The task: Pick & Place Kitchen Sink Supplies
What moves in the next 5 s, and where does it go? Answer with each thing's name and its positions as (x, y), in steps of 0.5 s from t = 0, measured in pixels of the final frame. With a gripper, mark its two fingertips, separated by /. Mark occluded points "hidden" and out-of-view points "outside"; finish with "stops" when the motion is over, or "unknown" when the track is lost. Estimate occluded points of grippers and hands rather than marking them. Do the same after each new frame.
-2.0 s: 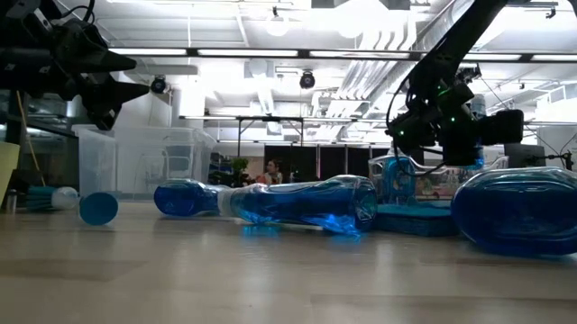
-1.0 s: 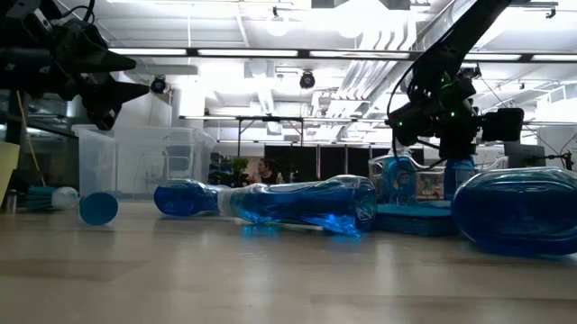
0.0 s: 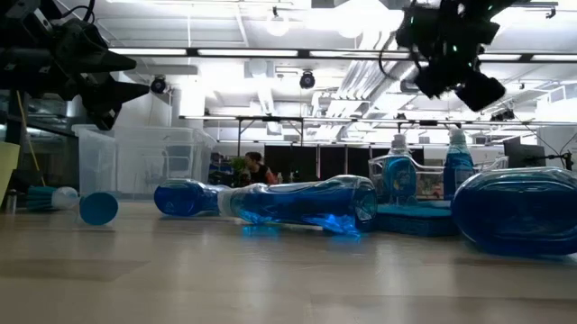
curved blue dish brush: hidden hidden hidden hidden hidden hidden hidden hidden hidden (464, 209) (431, 183)
robot's right gripper: (461, 93)/(447, 78) (409, 72)/(411, 53) (377, 88)/(379, 85) (439, 113)/(433, 117) (503, 160)/(486, 160) (540, 185)/(518, 182) (528, 205)/(504, 199) (524, 210)/(503, 204) (518, 208)/(508, 205) (514, 214)/(510, 213) (444, 183)/(442, 182)

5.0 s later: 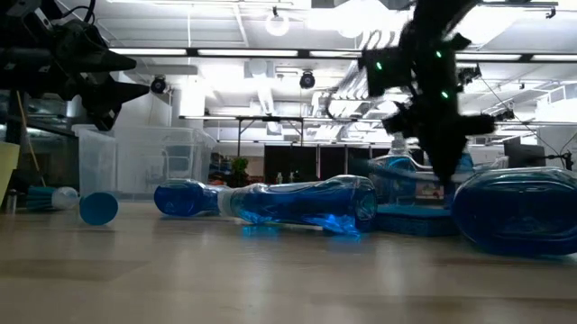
curved blue dish brush: (431, 183) (336, 110) (261, 58) (252, 64) (243, 70) (238, 75) (232, 78) (211, 75) (180, 59) (163, 96) (150, 136)
robot's left gripper: (145, 93)/(134, 69) (154, 74)/(143, 55) (156, 29)/(147, 13) (186, 27)/(180, 11) (235, 21)/(233, 6) (240, 18)/(239, 9) (238, 31)/(238, 25) (214, 40)/(217, 38) (194, 30)/(198, 32) (186, 78)/(190, 81) (176, 120)/(180, 124)
robot's right gripper: (444, 183)/(442, 182) (334, 118)/(334, 118) (250, 55)/(251, 56) (222, 55)/(223, 56) (224, 61)/(225, 62) (230, 73)/(231, 74) (231, 75)/(234, 77) (257, 77)/(267, 78) (260, 84)/(270, 85) stops

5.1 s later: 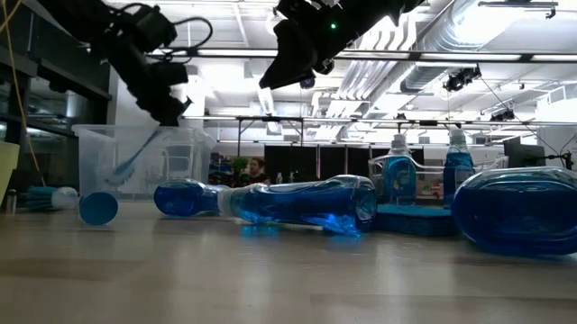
curved blue dish brush: (147, 143) (139, 156) (137, 155) (140, 151) (145, 147) (151, 145) (160, 157) (164, 166) stops
robot's left gripper: (174, 126)/(177, 129) (169, 130)/(174, 134) (168, 123)/(175, 128) (162, 105)/(176, 115) (159, 87)/(172, 95) (158, 84)/(172, 92) (148, 86)/(164, 97) (156, 102)/(157, 93) (134, 139)/(116, 124) (122, 168)/(78, 164) (102, 189)/(52, 189)
robot's right gripper: (260, 85)/(269, 86) (260, 85)/(269, 86) (260, 86)/(269, 87) (260, 86)/(269, 87) (262, 88)/(271, 89) (263, 89)/(271, 90) (264, 91)/(273, 92) (265, 93)/(274, 94) (265, 93)/(273, 94) (270, 100)/(277, 99) (270, 100)/(277, 99)

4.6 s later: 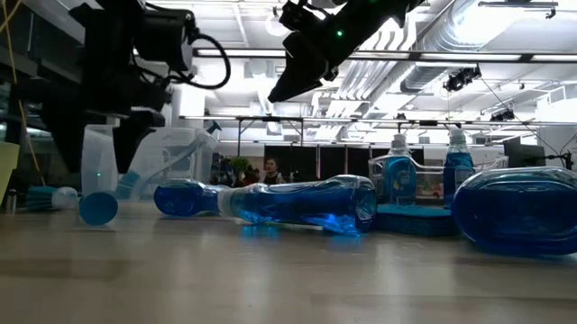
blue brush with suction base: (72, 203) (72, 203) (72, 203) (73, 203) (79, 197) (100, 179) (139, 108) (161, 44) (166, 64) (160, 111) (151, 139)
robot's left gripper: (120, 173)/(72, 171) (103, 194)/(54, 194) (96, 206)/(47, 209) (81, 206)/(61, 208) (69, 204)/(63, 204) (103, 180)/(98, 181) (140, 114)/(136, 115) (170, 39)/(171, 40) (168, 70)/(169, 71) (159, 117)/(161, 118) (150, 142)/(152, 144)
robot's right gripper: (270, 100)/(277, 99) (270, 100)/(277, 99) (270, 99)/(277, 99) (270, 100)/(277, 99) (270, 100)/(277, 99) (282, 111)/(291, 108) (296, 120)/(304, 115) (288, 114)/(297, 111) stops

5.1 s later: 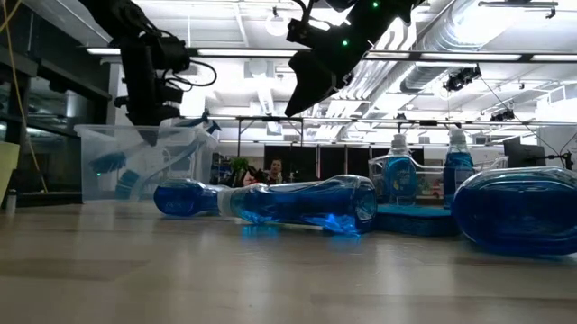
curved blue dish brush: (164, 166) (164, 166) (164, 166) (164, 166) (164, 166) (164, 166) (159, 167) (153, 168) stops
blue brush with suction base: (150, 143) (147, 166) (146, 172) stops
robot's left gripper: (151, 143)/(152, 144) (141, 146)/(147, 148) (174, 140)/(181, 141) (193, 133)/(198, 132) (198, 131)/(201, 131) (196, 151)/(199, 152) (185, 156)/(188, 157) (179, 159)/(180, 159) (165, 161)/(169, 162) (168, 137)/(176, 139) (182, 130)/(190, 129)

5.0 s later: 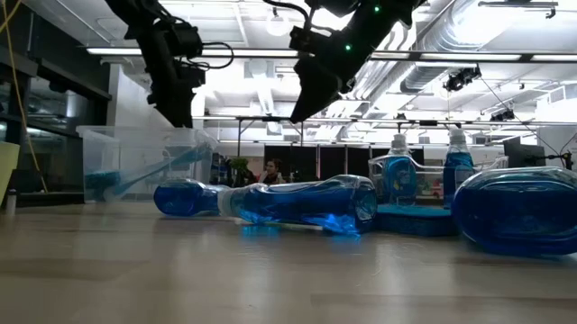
large blue dish soap bottle: (523, 212) (523, 212) (523, 212) (523, 212) (523, 212) (523, 212) (523, 212) (523, 212) (523, 212) (499, 210) (468, 209)
robot's left gripper: (182, 130)/(190, 129) (197, 100)/(204, 99) (224, 81)/(227, 75) (235, 94)/(240, 87) (235, 114)/(241, 104) (236, 115)/(241, 105) (234, 117)/(238, 107) stops
robot's right gripper: (292, 122)/(300, 119) (297, 127)/(312, 130) (313, 138)/(325, 138) (355, 150)/(367, 144) (382, 148)/(392, 138) (448, 124)/(449, 120) outside outside outside outside outside

